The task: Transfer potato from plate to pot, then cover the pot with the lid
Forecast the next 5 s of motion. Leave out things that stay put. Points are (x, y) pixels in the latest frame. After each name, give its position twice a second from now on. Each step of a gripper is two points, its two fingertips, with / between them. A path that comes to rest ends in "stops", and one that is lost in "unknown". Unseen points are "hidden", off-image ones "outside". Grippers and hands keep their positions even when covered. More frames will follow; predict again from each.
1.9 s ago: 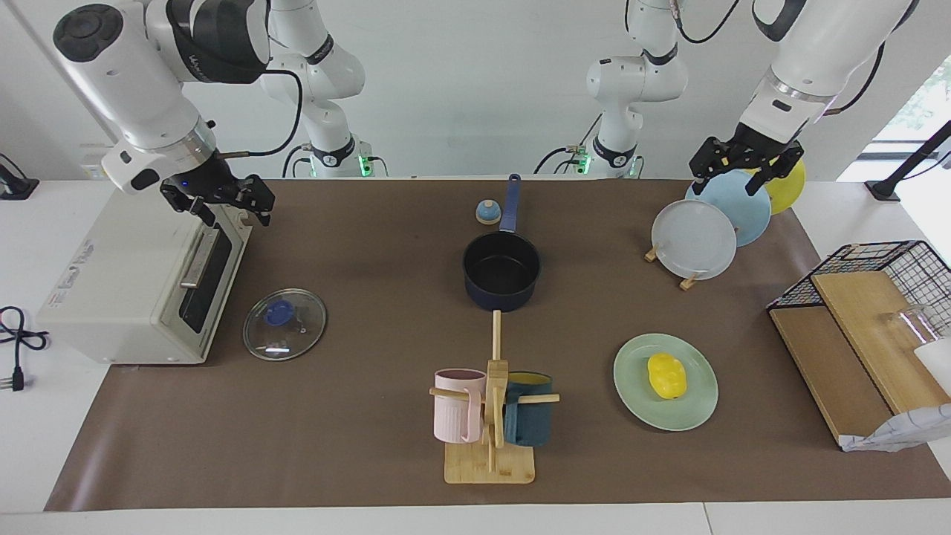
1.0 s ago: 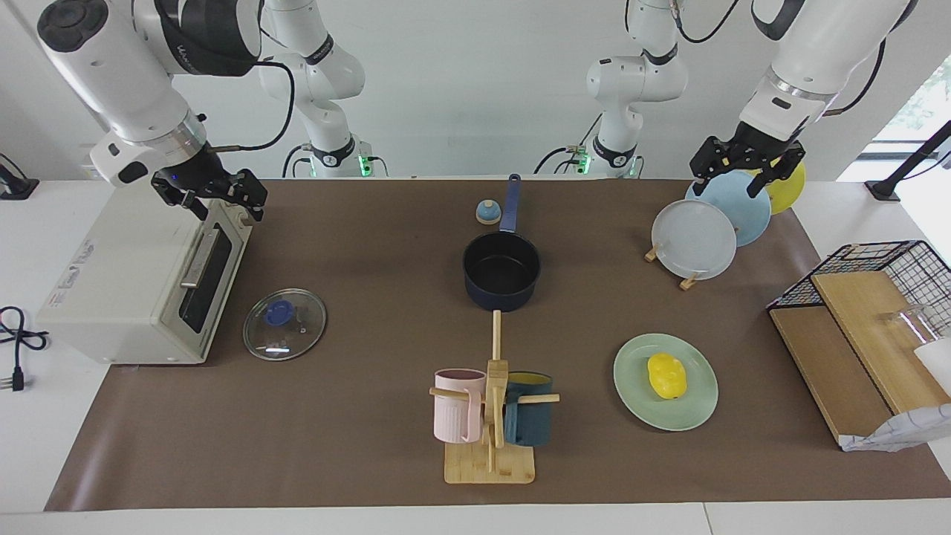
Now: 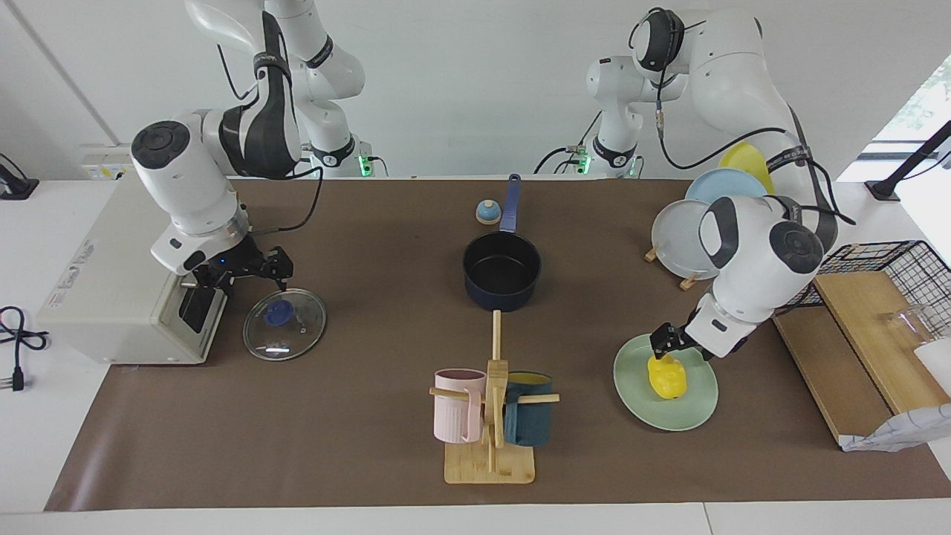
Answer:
yellow potato: (667, 376) (667, 377) (669, 379) (674, 379) (661, 355) (582, 261) (522, 260) (511, 259) (510, 262) (504, 272) (504, 272)
glass lid with blue knob: (284, 324) (284, 324) (284, 324) (284, 324) (284, 324) (284, 324) (284, 324) (282, 324) (284, 322) (324, 307) (352, 298)
robot's left gripper: (657, 360)/(701, 361) (659, 373)/(703, 374) (654, 379)/(698, 381) (659, 380)/(689, 381) (662, 338)/(694, 338) (564, 258)/(596, 257) (507, 263)/(536, 263) (495, 263)/(522, 265) (491, 267)/(518, 270) (489, 277)/(514, 278) (485, 276)/(518, 278)
robot's right gripper: (237, 296)/(284, 289) (243, 304)/(289, 298) (245, 307)/(291, 301) (247, 311)/(292, 304) (251, 315)/(294, 309) (254, 316)/(297, 310) (258, 318)/(296, 312) (264, 318)/(293, 313) (274, 312)/(304, 305) (308, 298)/(339, 291) (331, 289)/(363, 283)

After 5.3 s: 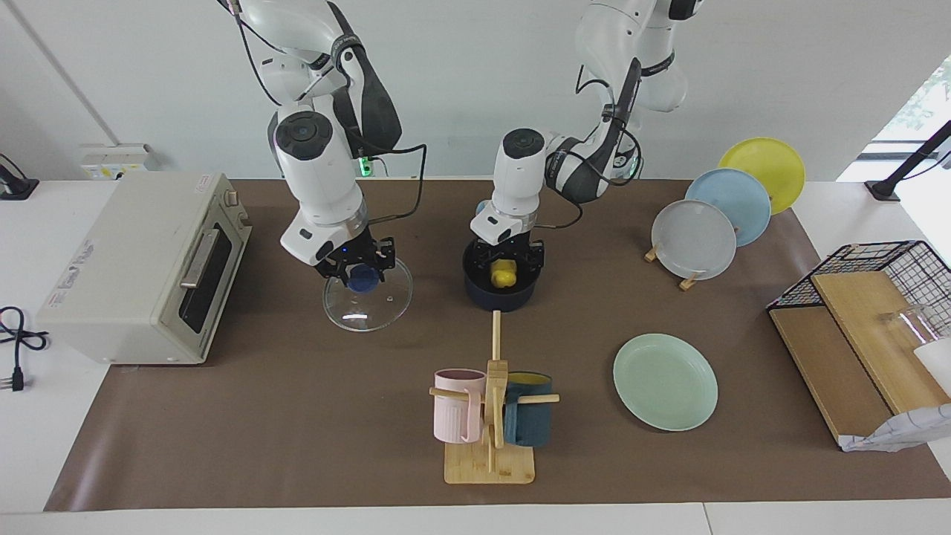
glass lid with blue knob: (367, 293) (374, 290) (394, 283) (446, 263) (487, 254) (505, 258) stops
robot's left gripper: (485, 275)/(523, 278) (523, 262)/(566, 261) (643, 227)/(691, 225) (719, 200)/(770, 202) (709, 177)/(759, 180) (715, 178)/(766, 181) (712, 181)/(763, 184) stops
robot's right gripper: (348, 283)/(380, 279) (352, 280)/(383, 277) (376, 272)/(408, 270) (430, 253)/(461, 249) (481, 243)/(510, 239) (493, 248)/(521, 246) (492, 255)/(520, 252) (489, 253)/(516, 250) stops

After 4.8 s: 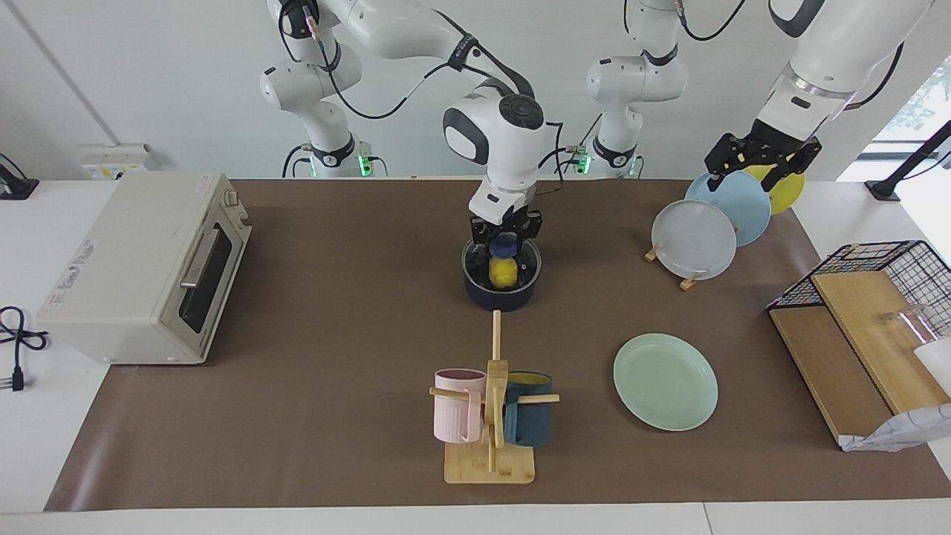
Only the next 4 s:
robot's right gripper: (487, 253)/(516, 250) (465, 256)/(507, 253) (368, 261)/(419, 260) (247, 253)/(303, 249) (215, 225)/(271, 224) (219, 216)/(275, 216) (205, 203)/(260, 204) stops

